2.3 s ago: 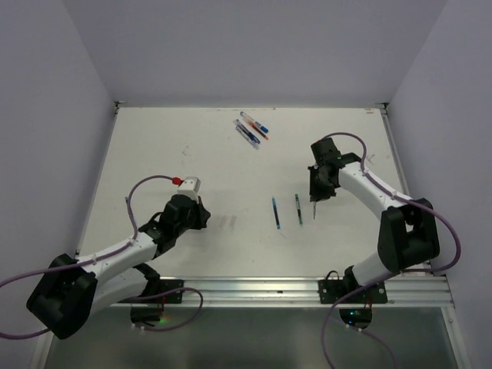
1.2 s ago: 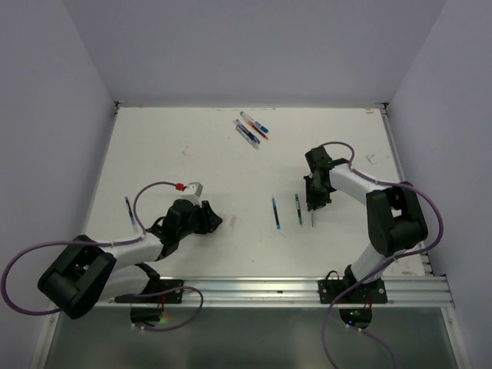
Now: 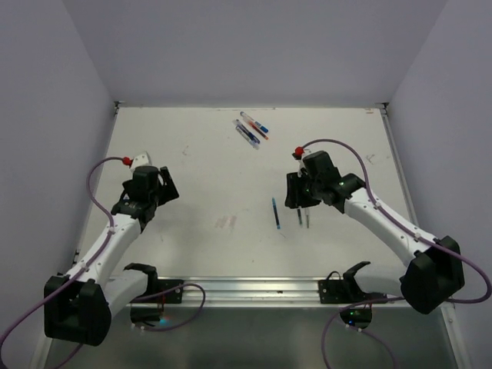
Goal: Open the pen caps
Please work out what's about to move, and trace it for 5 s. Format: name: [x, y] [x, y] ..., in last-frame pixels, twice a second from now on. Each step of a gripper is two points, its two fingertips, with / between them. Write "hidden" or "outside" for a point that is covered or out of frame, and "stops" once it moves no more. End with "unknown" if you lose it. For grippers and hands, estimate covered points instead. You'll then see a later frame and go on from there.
dark blue pen: hidden [131, 214] [131, 214] [131, 214] [132, 215] [132, 217] [132, 217] [133, 219] [135, 224] stops
clear pen cap: hidden [135, 228] [135, 228] [134, 228] [134, 228] [135, 230] [135, 230] [135, 232] [135, 237] stops
robot's left gripper: [148, 198]/[171, 189] [121, 207]/[143, 194] [118, 214]/[131, 206] [124, 197]/[129, 194] [122, 197]/[129, 193] [119, 204]/[132, 200] [121, 199]/[128, 198] [121, 198]/[129, 196] [134, 206]/[143, 202] [126, 208]/[137, 202] [124, 213]/[137, 203]
robot's right gripper: [286, 203]/[297, 201] [272, 216]/[281, 212] [269, 220]/[278, 215] [269, 219]/[278, 214] [270, 217]/[280, 212] [271, 216]/[280, 212] [272, 215]/[281, 210] [272, 215]/[281, 210] stops

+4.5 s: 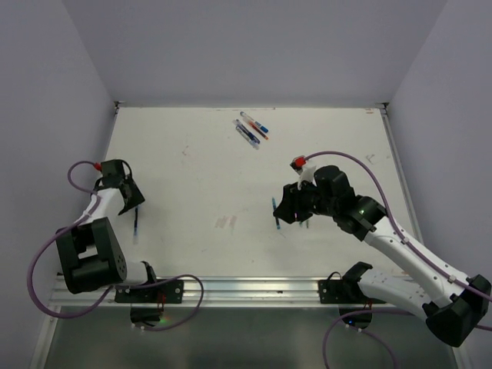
dark blue pen: [136, 224] [136, 224] [136, 224] [140, 223] [149, 217] [186, 204] [242, 191] [260, 193] [265, 195] stops
clear pen cap: [135, 238] [135, 238] [135, 238] [144, 235] [156, 229] [188, 218] [239, 208] [258, 211] [262, 212] stops
robot's left gripper: [127, 209]/[139, 202] [123, 215]/[137, 204] [130, 225]/[142, 215] [132, 217]/[138, 212] [141, 211]/[141, 211] [176, 170]/[176, 169] [246, 181]/[246, 181] [263, 183]/[263, 183] [267, 183]/[267, 183] [260, 179]/[264, 181] [248, 204]/[252, 207]
robot's right gripper: [274, 212]/[284, 207] [274, 212]/[284, 207] [275, 213]/[284, 208] [275, 213]/[285, 208] [276, 212]/[286, 207] [270, 217]/[291, 208] [261, 216]/[275, 210] [257, 206]/[266, 202] [258, 202]/[264, 200] [260, 201]/[262, 201] [263, 198]/[265, 198]

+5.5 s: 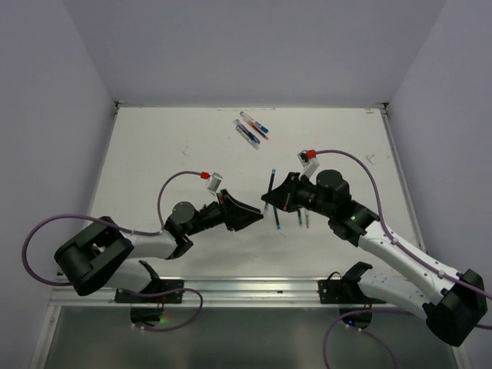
dark blue pen: [270, 191] [271, 191] [280, 184] [310, 176] [314, 194] [317, 208] stops
clear pen cap: [266, 208] [267, 210] [260, 206] [235, 205] [221, 215] [210, 222] stops
robot's left gripper: [261, 211]/[263, 215] [270, 217]/[270, 217] [261, 223]/[261, 223] [234, 208]/[234, 208] [210, 221]/[210, 221] [207, 224]/[209, 223] [205, 224]/[213, 222] [200, 225]/[214, 219] [196, 205]/[218, 198] [191, 193]/[217, 186] [195, 199]/[220, 193]
robot's right gripper: [263, 196]/[265, 196] [264, 197]/[265, 197] [284, 163]/[286, 163] [308, 182]/[310, 183] [318, 204]/[320, 204] [317, 214]/[319, 214] [315, 213]/[318, 214] [312, 213]/[319, 214] [312, 197]/[328, 199] [291, 181]/[316, 181] [260, 148]/[282, 145]

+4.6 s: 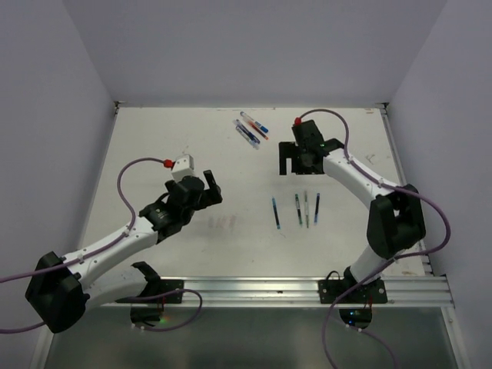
white marker with blue ends: [247, 138] [247, 138] [247, 138] [244, 139] [241, 146] [238, 157] [238, 172] [244, 189] [248, 198] [246, 204] [246, 208]
robot's left gripper: [193, 194]/[218, 188] [195, 200]/[219, 194] [193, 201]/[216, 197] [192, 203]/[215, 198] [190, 206]/[213, 200] [189, 209]/[211, 202] [198, 209]/[218, 201] [215, 203]/[231, 196] [233, 203]/[245, 197] [237, 200]/[246, 195] [243, 193]/[244, 193]
robot's right gripper: [283, 173]/[309, 172] [254, 146]/[275, 142] [248, 147]/[262, 144] [247, 149]/[255, 147] [246, 147]/[249, 146] [239, 154]/[241, 153] [247, 180]/[249, 179] [253, 200]/[256, 199] [258, 211]/[260, 210] [254, 218]/[256, 217] [250, 217]/[252, 215]

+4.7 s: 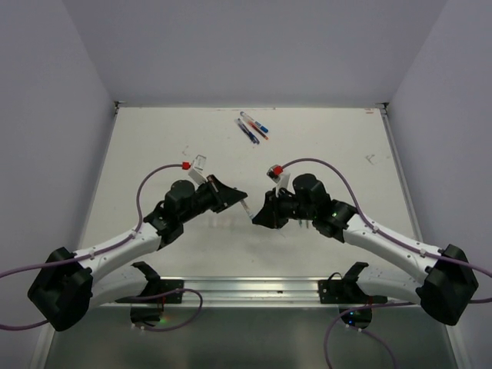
white marker with blue ends: [245, 207] [246, 210] [248, 211] [252, 211] [251, 194] [247, 192] [245, 192] [249, 191] [260, 188] [267, 184] [275, 174]
robot's left gripper: [244, 193]/[244, 193] [244, 195]/[244, 195] [245, 196]/[245, 196] [216, 187]/[229, 184] [234, 211]/[244, 214] [244, 211]/[251, 216] [248, 213]/[248, 213] [248, 211]/[248, 211] [247, 205]/[247, 205] [250, 222]/[250, 222] [251, 206]/[260, 217]
robot's right gripper: [254, 220]/[255, 218] [244, 210]/[247, 208] [241, 208]/[242, 208] [249, 210]/[250, 209] [248, 190]/[249, 190] [244, 191]/[245, 190] [242, 191]/[243, 191] [247, 188]/[248, 188] [261, 185]/[262, 185] [286, 155]/[287, 155] [276, 173]/[277, 173]

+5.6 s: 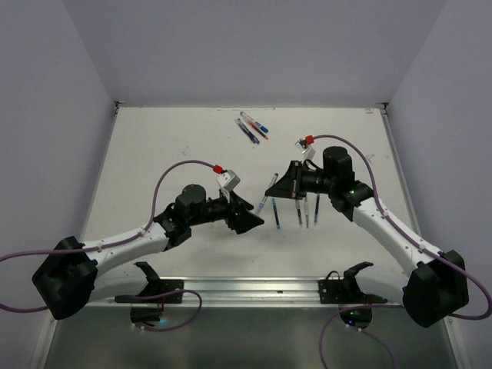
white marker with blue ends: [267, 194] [262, 196] [256, 196] [250, 192] [245, 189] [246, 190] [248, 193] [250, 196] stops
robot's left gripper: [254, 207]/[264, 220] [262, 211]/[263, 212] [259, 211]/[259, 211] [254, 207]/[255, 208] [253, 206]/[253, 206] [261, 220]/[261, 220] [257, 218]/[257, 219] [255, 211]/[255, 211] [253, 211]/[259, 216] [253, 218]/[255, 220] [247, 210]/[247, 210]
robot's right gripper: [266, 193]/[267, 193] [260, 198]/[261, 198] [255, 194]/[256, 194] [249, 189]/[250, 189] [245, 189]/[245, 189] [231, 183]/[242, 179] [237, 181]/[251, 176] [239, 194]/[247, 191] [241, 195]/[243, 195] [242, 197]/[244, 197] [242, 188]/[244, 188]

